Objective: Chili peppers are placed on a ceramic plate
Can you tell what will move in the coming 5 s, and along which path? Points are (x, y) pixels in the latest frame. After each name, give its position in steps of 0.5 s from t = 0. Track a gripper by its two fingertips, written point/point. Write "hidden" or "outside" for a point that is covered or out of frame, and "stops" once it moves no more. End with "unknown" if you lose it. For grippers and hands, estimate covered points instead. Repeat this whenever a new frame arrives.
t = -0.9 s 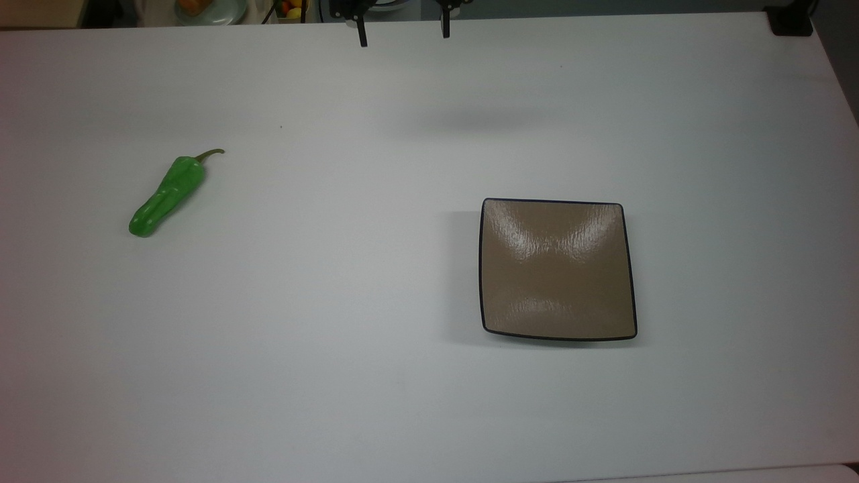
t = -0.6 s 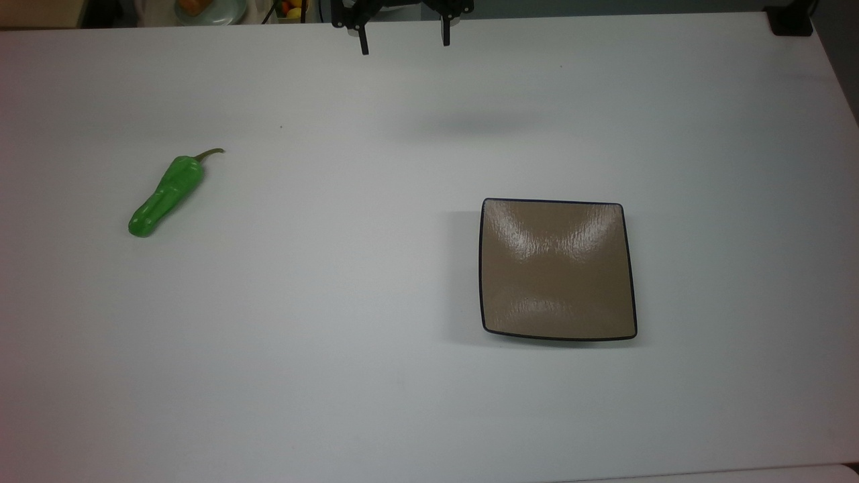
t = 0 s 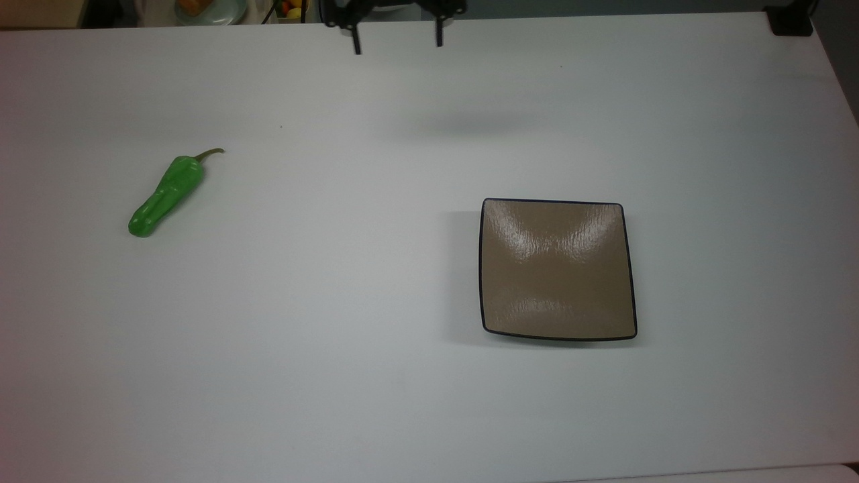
green chili pepper: (169, 195) (169, 195) (169, 195) (169, 195) (169, 195) (169, 195) (170, 195) (168, 193) (187, 175) (255, 143) (379, 119)
gripper: (358, 49)/(432, 42) (254, 70)/(326, 75) (166, 113)/(231, 124) (130, 157)/(189, 173) (141, 186)/(196, 201) (149, 191)/(202, 206) (159, 196)/(191, 205) (165, 198)/(185, 204) (168, 187)/(190, 193) (240, 143)/(266, 145) (367, 116)/(396, 113)

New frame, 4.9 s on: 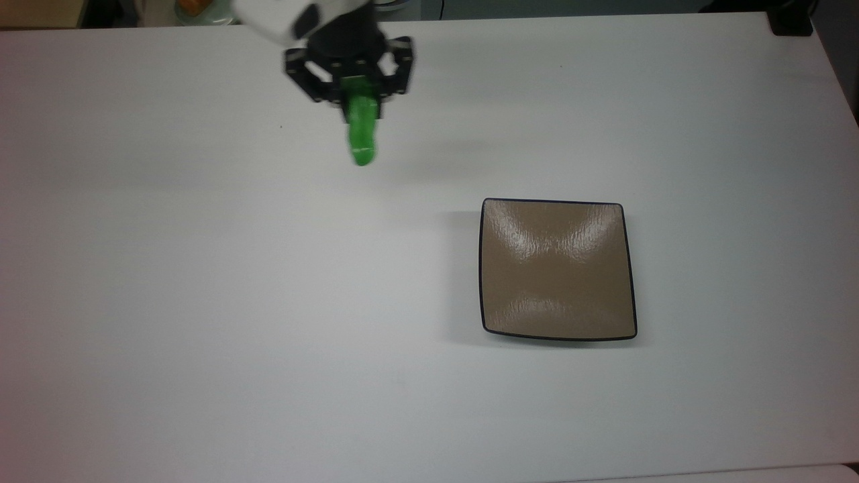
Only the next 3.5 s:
green chili pepper: (360, 111) (464, 153) (538, 214) (564, 255) (571, 278) (562, 288) stops
gripper: (346, 117)/(375, 114) (453, 150)/(481, 145) (528, 221)/(555, 215) (548, 273)/(573, 267) (559, 288)/(584, 282) (547, 288)/(595, 277) (551, 275)/(617, 259) (479, 111)/(553, 97)

